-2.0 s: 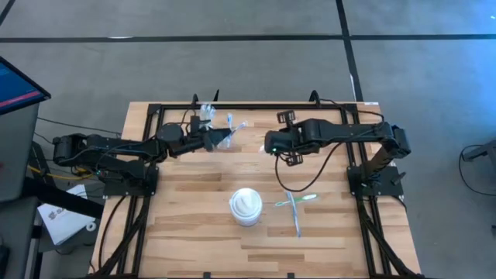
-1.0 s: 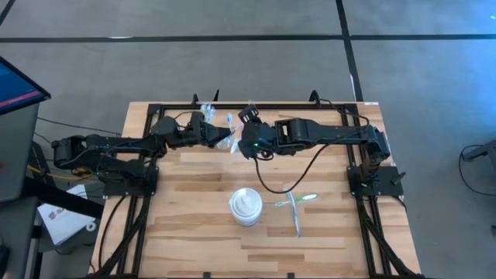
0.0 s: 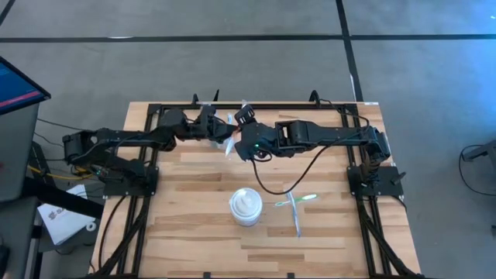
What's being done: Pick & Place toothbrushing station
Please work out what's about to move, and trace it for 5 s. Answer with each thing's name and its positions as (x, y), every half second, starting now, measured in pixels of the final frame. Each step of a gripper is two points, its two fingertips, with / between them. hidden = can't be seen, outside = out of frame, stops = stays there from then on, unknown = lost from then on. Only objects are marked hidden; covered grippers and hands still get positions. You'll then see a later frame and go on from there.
orange and white toothbrush: (235, 129) (235, 129) (234, 126) (233, 120) (229, 116) (219, 113) (222, 119) stops
robot's left gripper: (240, 130)/(238, 128) (241, 130)/(239, 128) (240, 129)/(240, 129) (238, 120)/(238, 120) (237, 117)/(237, 117) (223, 112)/(223, 112) (224, 119)/(224, 120) (225, 121)/(226, 122) (222, 114)/(223, 115) (225, 115)/(226, 116) (227, 116)/(227, 117)
robot's right gripper: (240, 125)/(240, 125) (241, 125)/(241, 125) (240, 124)/(240, 124) (247, 121)/(247, 115) (261, 122)/(262, 115) (261, 127)/(262, 120) (258, 125)/(259, 119) stops

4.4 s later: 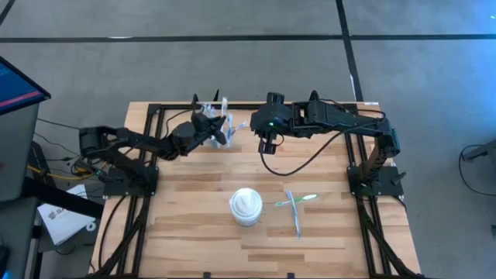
orange and white toothbrush: (223, 119) (223, 121) (224, 123) (224, 125) (224, 128) (223, 129) (227, 129) stops
robot's left gripper: (224, 116)/(225, 117) (227, 116)/(227, 117) (226, 116)/(228, 118) (226, 116)/(229, 118) (226, 118)/(229, 120) (226, 124)/(226, 124) (225, 124)/(227, 126) (222, 118)/(226, 121) (224, 121)/(227, 125) (226, 126)/(229, 129) (228, 129)/(230, 133)
robot's right gripper: (256, 125)/(257, 118) (256, 125)/(257, 118) (255, 124)/(256, 118) (255, 124)/(256, 118) (255, 124)/(256, 118) (254, 124)/(256, 117) (254, 124)/(255, 117) (260, 134)/(261, 128) (275, 159)/(276, 153) (283, 190)/(285, 186) (285, 205)/(288, 201)

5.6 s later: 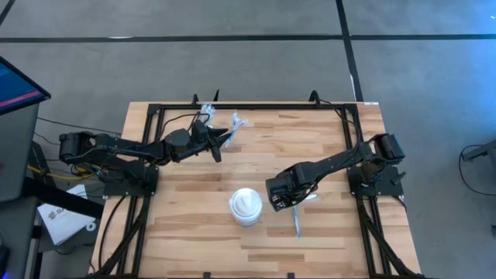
blue and white toothbrush: (295, 213) (295, 213) (295, 213) (296, 213) (297, 214) (291, 198) (271, 172) (258, 153) (249, 139) stops
robot's left gripper: (228, 130)/(231, 133) (228, 130)/(231, 133) (228, 130)/(231, 133) (228, 130)/(231, 133) (228, 130)/(231, 133) (228, 130)/(231, 133) (230, 134)/(233, 138) (233, 139)/(234, 142) (233, 134)/(234, 137) (236, 126)/(236, 129) (242, 128)/(242, 131)
robot's right gripper: (288, 202)/(293, 200) (286, 204)/(290, 202) (290, 201)/(294, 199) (289, 201)/(293, 199) (291, 200)/(291, 200) (286, 185)/(286, 185) (267, 160)/(267, 160) (254, 141)/(254, 141) (246, 126)/(246, 126) stops

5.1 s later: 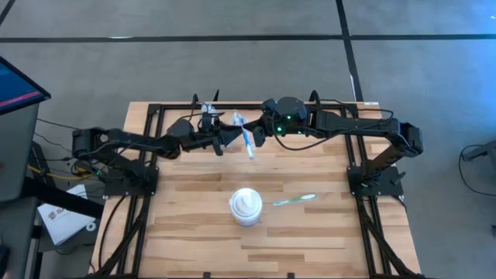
blue and white toothbrush: (246, 137) (247, 135) (246, 134) (239, 127) (229, 124) (223, 126) (218, 125) (216, 125) (222, 131) stops
robot's left gripper: (242, 128)/(242, 131) (247, 127)/(247, 130) (247, 129)/(247, 130) (240, 123)/(240, 124) (228, 118)/(228, 118) (222, 120)/(222, 121) (218, 120)/(219, 120) (216, 121)/(217, 121) (222, 125)/(222, 125) (223, 129)/(224, 129) (222, 127)/(224, 129)
robot's right gripper: (244, 126)/(244, 126) (243, 125)/(243, 125) (244, 126)/(244, 126) (246, 125)/(247, 124) (246, 126)/(248, 123) (246, 127)/(248, 124) (246, 127)/(248, 124) (246, 127)/(248, 124) (246, 127)/(248, 124) (246, 127)/(248, 124) (250, 136)/(252, 133)

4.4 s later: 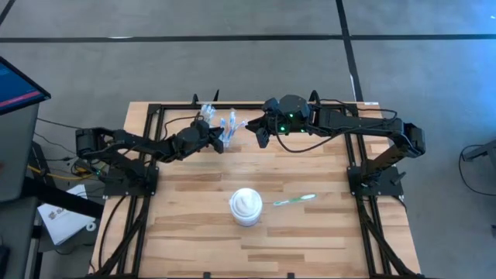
robot's left gripper: (223, 129)/(223, 129) (222, 128)/(225, 130) (223, 126)/(225, 128) (224, 129)/(226, 132) (226, 136)/(228, 139) (228, 142)/(229, 145) stops
robot's right gripper: (246, 127)/(248, 124) (248, 134)/(250, 131) (266, 152)/(268, 148) (284, 172)/(284, 168) (286, 193)/(286, 188) (282, 204)/(282, 200) (283, 208)/(282, 204) (282, 203)/(282, 199) (288, 205)/(288, 197) (284, 205)/(284, 197) (286, 199)/(286, 199)

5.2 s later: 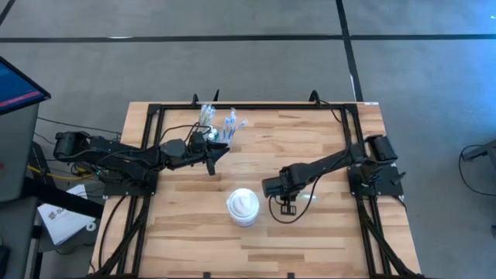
green and white toothbrush: (296, 195) (284, 176) (266, 159) (255, 151) (245, 144) (243, 143) (243, 143) (244, 143) (244, 143) (243, 141) (239, 137)
robot's left gripper: (228, 145)/(229, 148) (228, 145)/(229, 148) (228, 143)/(230, 146) (227, 138)/(229, 141) (228, 138)/(229, 141) (235, 139)/(236, 142) (240, 136)/(242, 142) (245, 138)/(246, 142) (246, 140)/(246, 141) (245, 138)/(245, 138) (233, 126)/(233, 126)
robot's right gripper: (285, 196)/(285, 195) (276, 174)/(276, 174) (259, 156)/(259, 156) (245, 143)/(245, 143) (241, 136)/(241, 136) (241, 136)/(241, 136) (242, 137)/(242, 137) (242, 137)/(242, 137) (242, 136)/(242, 136) (243, 136)/(243, 134) (243, 137)/(244, 133)

